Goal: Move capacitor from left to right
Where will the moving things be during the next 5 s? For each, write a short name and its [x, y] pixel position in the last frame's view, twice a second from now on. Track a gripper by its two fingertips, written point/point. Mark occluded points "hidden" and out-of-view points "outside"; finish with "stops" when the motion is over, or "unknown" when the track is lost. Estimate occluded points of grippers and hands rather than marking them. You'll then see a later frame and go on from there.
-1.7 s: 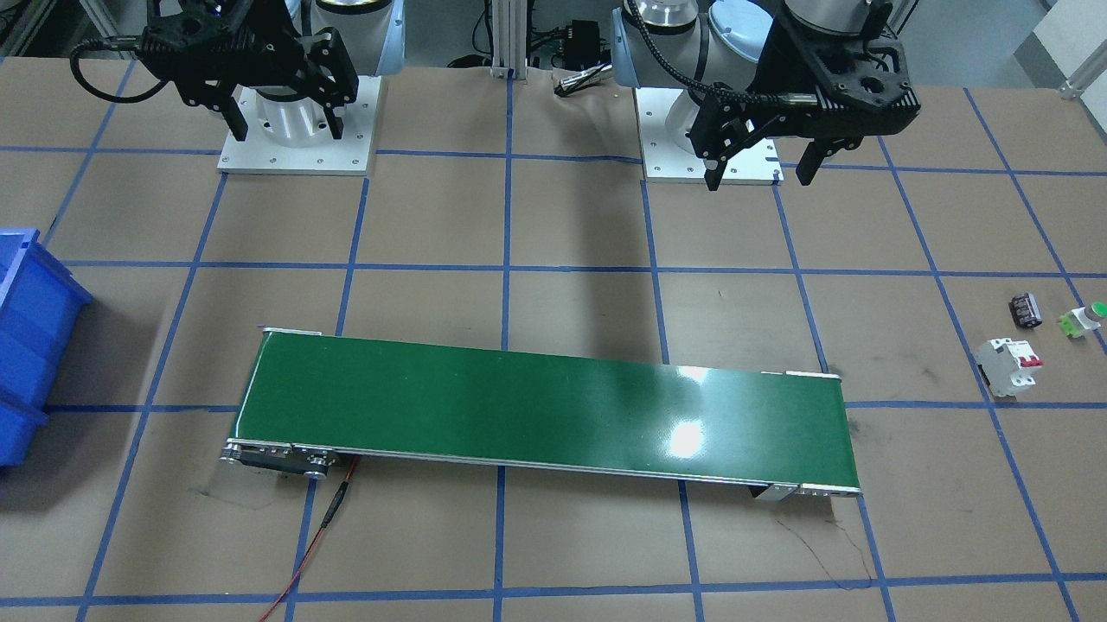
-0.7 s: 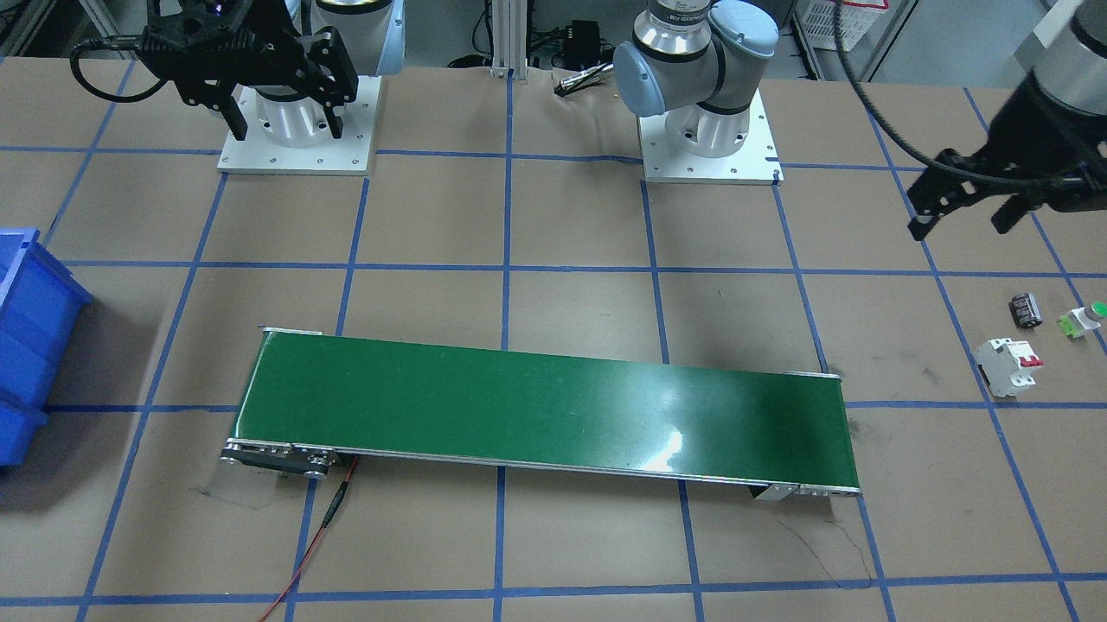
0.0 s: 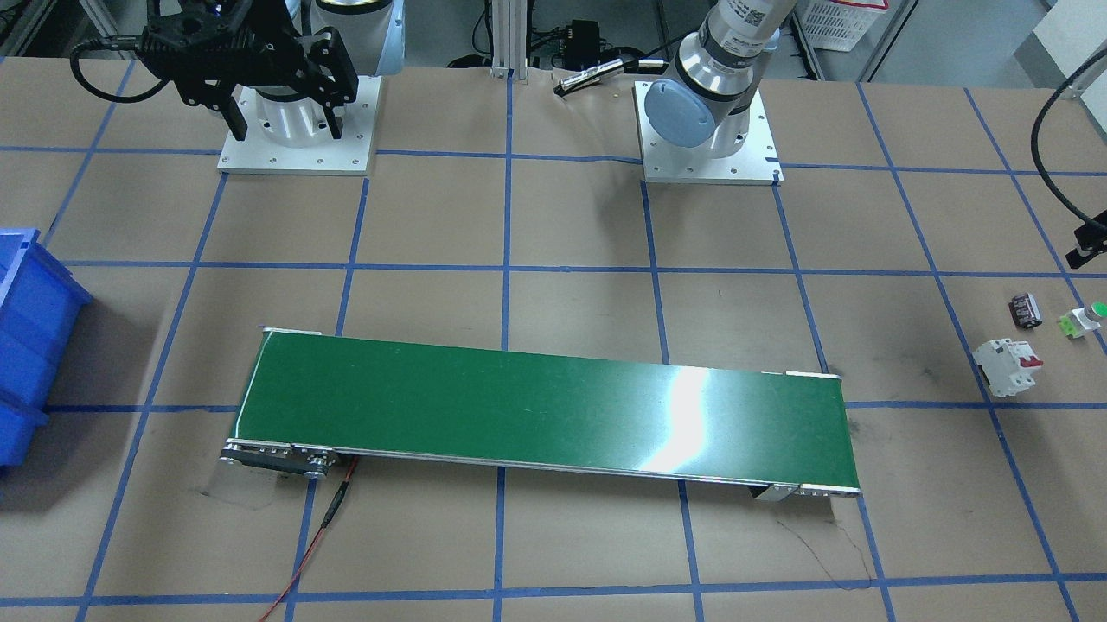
black cylindrical capacitor: [1026, 311] [1026, 311] [1026, 311] [1026, 311] [1026, 311] [1024, 311] [1022, 311] [1035, 305] [1045, 302] [1017, 332] [942, 368]
robot's left gripper: outside/[1070, 264] outside/[1053, 301] [1076, 303]/[1024, 305] [1049, 305]/[999, 304] [1044, 308]/[995, 306] [1037, 310]/[1000, 309] [1028, 311]/[1007, 310] [1030, 310]/[1012, 309] [1059, 299]/[1039, 299] [1046, 322]/[1024, 323] [954, 372]/[929, 372]

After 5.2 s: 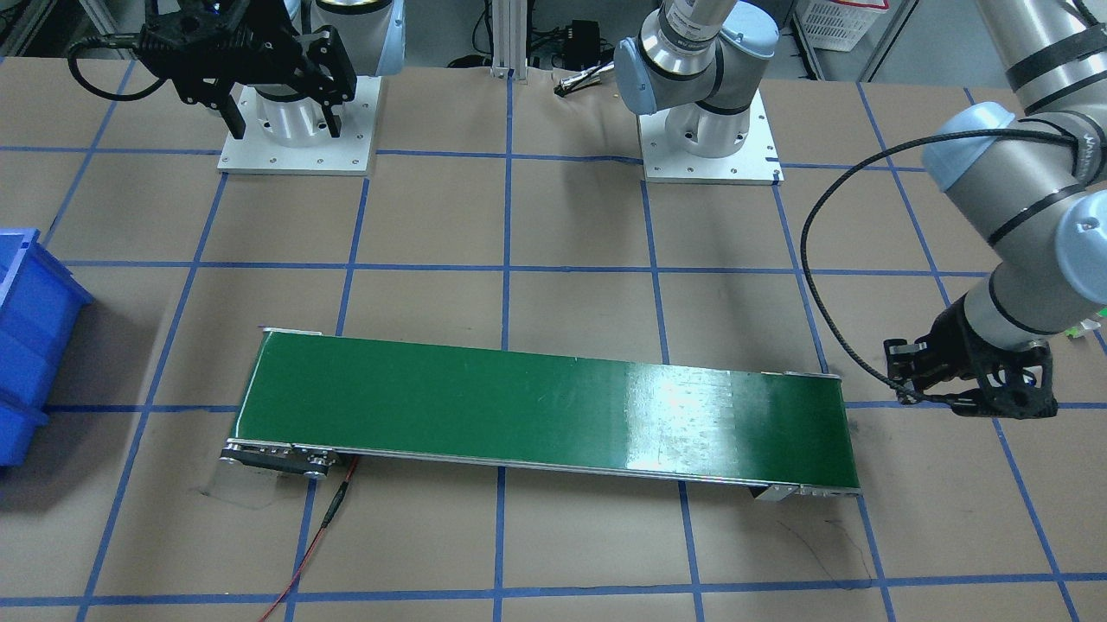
black cylindrical capacitor: [905, 382] [861, 398] [825, 411] [817, 416] [808, 420] [778, 424] [747, 428] [720, 427] [692, 425] [660, 422] [628, 419]
robot's left gripper: [918, 381]/[893, 381] [852, 402]/[828, 401] [835, 411]/[811, 409] [826, 423]/[803, 422] [820, 425]/[794, 423] [806, 424]/[765, 421] [775, 363]/[709, 363] [773, 252]/[696, 252] [783, 211]/[702, 208] [787, 202]/[705, 195] [786, 199]/[704, 192]
robot's right gripper: [337, 132]/[249, 133] [334, 132]/[246, 133] [332, 133]/[243, 133] [331, 133]/[242, 133] [331, 133]/[243, 133] [331, 133]/[243, 133] [331, 134]/[242, 133] [336, 136]/[248, 137] [344, 203]/[258, 204] [357, 308]/[278, 308] [355, 352]/[288, 351]

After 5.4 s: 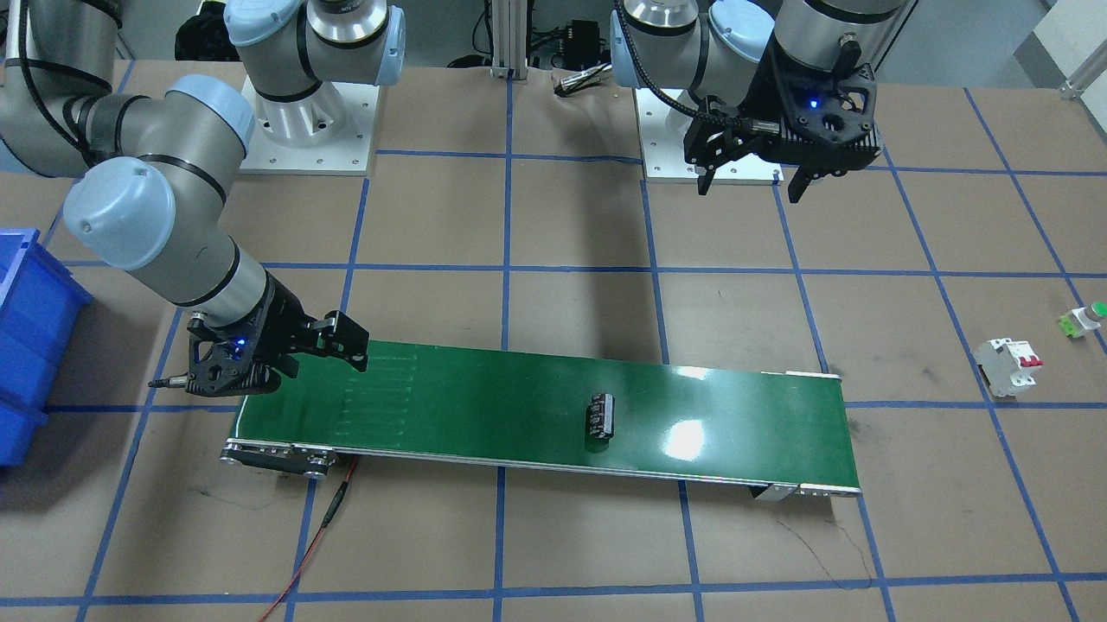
black cylindrical capacitor: [600, 416] [568, 414] [536, 411] [505, 408] [475, 406] [446, 404] [411, 401] [376, 398] [334, 396] [220, 395] [121, 394]
robot's right gripper: [364, 361]/[301, 367] [352, 366]/[290, 377] [348, 368]/[286, 380] [346, 370]/[283, 382] [346, 376]/[283, 388] [346, 387]/[285, 393] [353, 394]/[292, 398] [385, 388]/[324, 389] [364, 390]/[322, 389] [316, 396]/[290, 396] [113, 385]/[80, 390]

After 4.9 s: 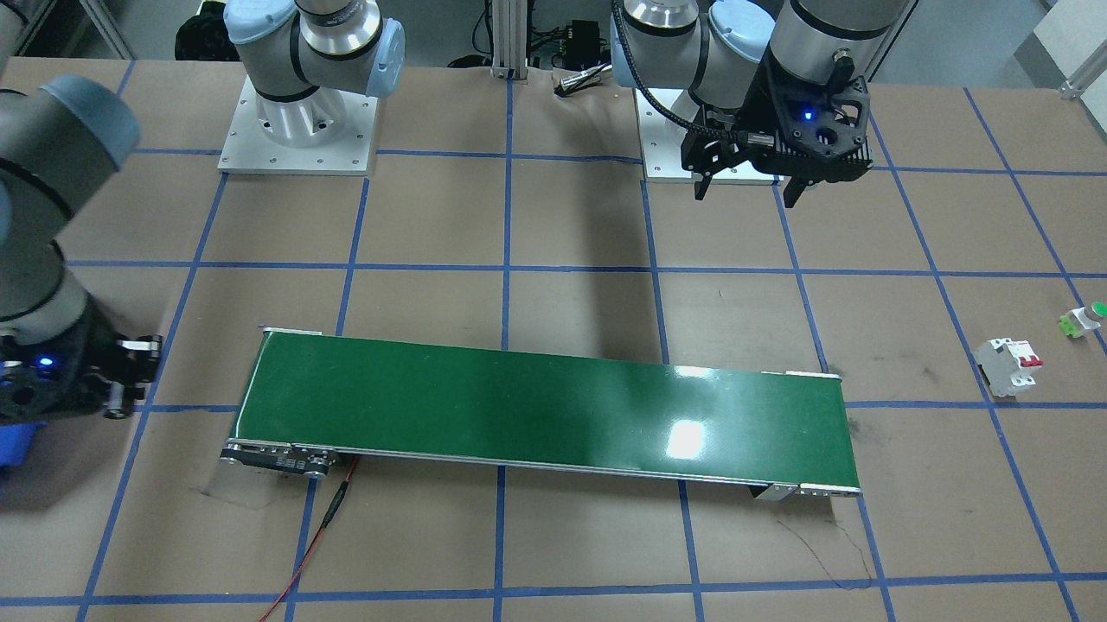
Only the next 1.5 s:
robot's right gripper: [148, 390]/[116, 394] outside outside outside

